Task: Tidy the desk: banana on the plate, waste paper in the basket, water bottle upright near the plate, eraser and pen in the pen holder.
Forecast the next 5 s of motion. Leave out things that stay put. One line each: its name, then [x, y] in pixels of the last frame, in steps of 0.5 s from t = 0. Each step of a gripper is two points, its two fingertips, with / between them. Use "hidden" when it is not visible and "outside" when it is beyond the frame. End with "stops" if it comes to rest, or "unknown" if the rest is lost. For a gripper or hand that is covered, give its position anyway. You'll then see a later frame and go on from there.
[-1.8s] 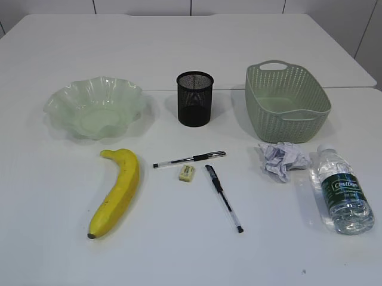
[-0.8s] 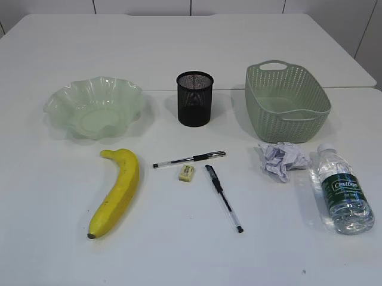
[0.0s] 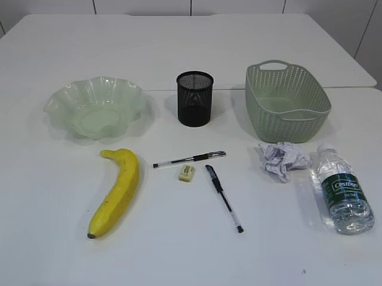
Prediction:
robot's left gripper: outside outside outside outside outside outside outside/[16, 130] [64, 130]/[100, 133] [73, 138]/[107, 145] [82, 151]/[114, 158] [86, 156]/[117, 163]

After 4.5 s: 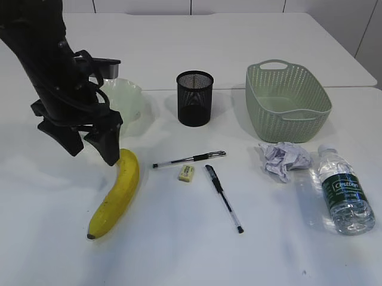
yellow banana: [119, 192] [119, 192] [119, 192] [119, 192] [119, 192] [119, 192] [115, 192] [128, 155] [142, 113] [131, 96] [107, 71]
robot's left gripper: [82, 151]/[114, 158] [86, 156]/[117, 162] [92, 167]/[123, 172] [104, 176]/[134, 182] [111, 182]/[140, 189] [110, 190]/[136, 197] [113, 190]/[124, 194] [115, 171]/[126, 175] [148, 106]/[159, 107] [126, 98]/[137, 102] [110, 66]/[120, 72]

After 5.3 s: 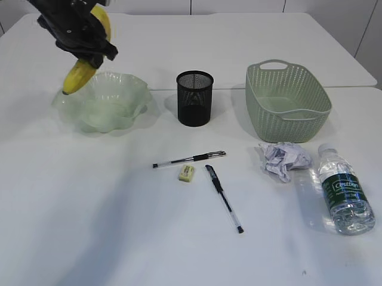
yellow banana: [91, 54] [91, 66] [92, 73] [92, 80] [97, 95] [105, 100] stops
robot's left gripper: [88, 56]/[99, 61] [89, 69]/[100, 72] [93, 75]/[105, 79] [93, 81]/[106, 84] [91, 89]/[104, 93] [88, 92]/[102, 96] [74, 52]/[89, 57] [52, 41]/[68, 46] [51, 44]/[68, 48] stops
robot's right gripper: outside outside outside outside outside outside outside [323, 135]/[354, 146] [301, 137]/[328, 145] [289, 142]/[310, 137] [270, 111]/[291, 113]

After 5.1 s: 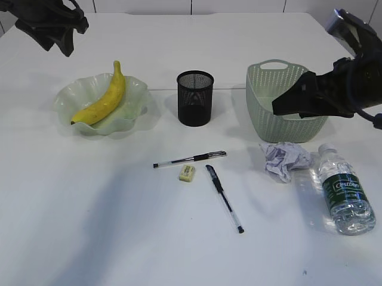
robot's right gripper: [272, 111]/[293, 112] [292, 133]/[314, 124] [303, 148]/[321, 133] [297, 148]/[313, 131] [300, 156]/[307, 132] [300, 163]/[303, 137] [289, 165]/[291, 139] [287, 166]/[286, 139] [288, 171]/[286, 145] [288, 174]/[285, 149] [281, 167]/[280, 146]

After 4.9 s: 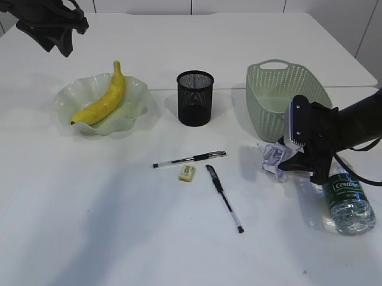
crumpled paper: [282, 160] [279, 158] [277, 157] [274, 155] [278, 97] [281, 51] [286, 61] [290, 72] [285, 95] [282, 108] [282, 108]
robot's left gripper: [52, 46]/[67, 50] [52, 46]/[67, 50] [52, 46]/[67, 50] [52, 46]/[67, 50] [57, 48]/[71, 51] [57, 48]/[72, 51] [60, 48]/[74, 51] [60, 48]/[74, 51] [59, 48]/[73, 51] [55, 45]/[69, 48] [38, 8]/[53, 12]
robot's right gripper: [281, 168]/[280, 146] [280, 164]/[280, 150] [278, 159]/[278, 157] [268, 157]/[268, 157] [261, 105]/[261, 105] [284, 40]/[284, 40] [304, 54]/[304, 54] [289, 65]/[291, 64] [286, 61]/[299, 52] [292, 36]/[307, 28] outside

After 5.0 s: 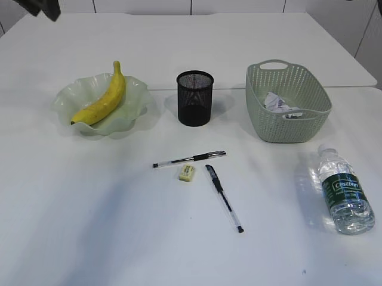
robot's left gripper: [40, 13]/[55, 17] outside outside outside outside outside outside outside outside outside outside
robot's right gripper: outside [350, 18]/[371, 10] [372, 56]/outside outside outside outside [356, 125]/[378, 125] [348, 136]/[370, 136] [341, 134]/[368, 137] [310, 169]/[333, 169] [345, 148]/[373, 148]

